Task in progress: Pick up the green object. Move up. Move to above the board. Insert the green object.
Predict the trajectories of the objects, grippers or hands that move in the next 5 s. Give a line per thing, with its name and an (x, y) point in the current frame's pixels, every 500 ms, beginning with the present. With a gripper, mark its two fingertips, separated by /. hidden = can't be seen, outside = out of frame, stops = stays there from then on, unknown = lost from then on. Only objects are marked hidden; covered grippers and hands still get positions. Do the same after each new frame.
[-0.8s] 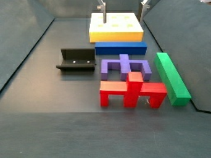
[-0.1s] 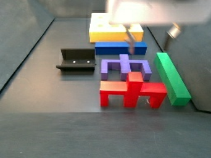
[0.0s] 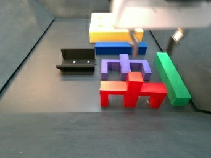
green rectangular bar: (171, 78) (171, 78) (171, 78) (171, 78) (171, 78) (171, 78) (172, 78) (171, 78) (170, 77) (177, 61) (189, 35)
gripper: (135, 54)/(167, 53) (149, 62)/(179, 63) (150, 67)/(179, 68) (155, 71)/(183, 72) (157, 74)/(184, 74) (157, 76)/(185, 76) (165, 77)/(177, 77) (164, 78)/(176, 78) (163, 76)/(175, 76) (164, 74)/(176, 74) (172, 51)/(186, 51)

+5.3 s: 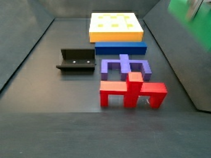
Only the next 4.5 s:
green rectangular bar: (196, 20) hidden hidden hidden hidden hidden (129, 1) (124, 7) (122, 16) (124, 18)
gripper: (190, 16)/(208, 16) outside outside outside outside outside outside (117, 5)/(125, 5) (117, 16)/(125, 16) (119, 17)/(127, 17)

